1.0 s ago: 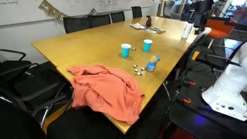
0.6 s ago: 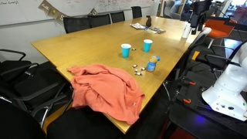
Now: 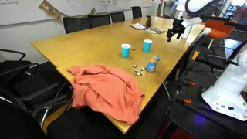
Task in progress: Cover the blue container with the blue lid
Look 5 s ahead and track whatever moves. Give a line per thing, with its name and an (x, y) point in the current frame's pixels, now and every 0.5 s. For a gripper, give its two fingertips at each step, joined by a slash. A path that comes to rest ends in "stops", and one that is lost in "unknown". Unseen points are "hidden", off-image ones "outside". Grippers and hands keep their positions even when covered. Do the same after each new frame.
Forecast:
gripper: (177, 39)/(169, 42) (172, 45)/(164, 48) (169, 48)/(160, 50) (165, 54)/(157, 55) (161, 55)/(153, 55) (161, 57)/(153, 57) (161, 58)/(153, 58) (161, 58)/(153, 59) (160, 58)/(152, 58) (159, 58)/(153, 58) (157, 53)/(150, 52)

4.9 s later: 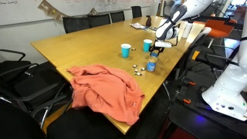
blue lid: (154, 55) (156, 52) (157, 48) (158, 47) (157, 50) (155, 54) (153, 55) (154, 57) stops
gripper: (158, 55)/(151, 55) (155, 46)/(149, 45) (158, 45)/(153, 45) (160, 46)/(156, 46) (159, 50)/(155, 51) (158, 53)/(153, 54) (155, 54)/(151, 56) (156, 56)/(152, 58) (156, 56)/(152, 58) (156, 49)/(151, 51) (164, 36)/(159, 37)

